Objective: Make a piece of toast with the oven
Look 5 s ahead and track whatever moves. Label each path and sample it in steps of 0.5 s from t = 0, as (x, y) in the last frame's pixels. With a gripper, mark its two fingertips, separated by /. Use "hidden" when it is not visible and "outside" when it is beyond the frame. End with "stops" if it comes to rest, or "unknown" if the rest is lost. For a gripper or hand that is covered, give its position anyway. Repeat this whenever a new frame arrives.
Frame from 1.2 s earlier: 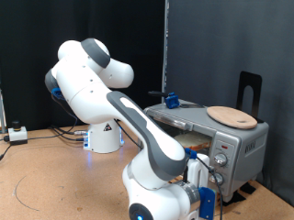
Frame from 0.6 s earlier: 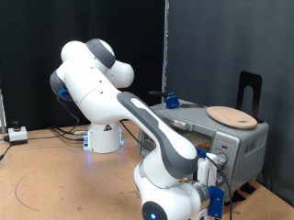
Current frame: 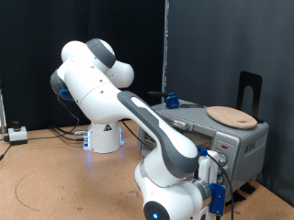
gripper: (217, 186)/(218, 175) (217, 186)/(218, 175) (216, 185)/(218, 175) (212, 194)/(216, 170) (212, 195)/(216, 170) (212, 190)/(215, 172) (212, 184)/(214, 177) (213, 182)/(214, 179) stops

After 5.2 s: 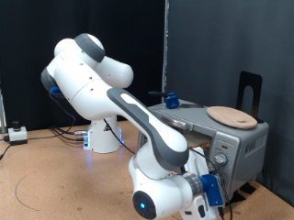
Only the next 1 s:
gripper: (216, 183)/(214, 175) (219, 189)/(213, 165) (220, 191)/(214, 164)

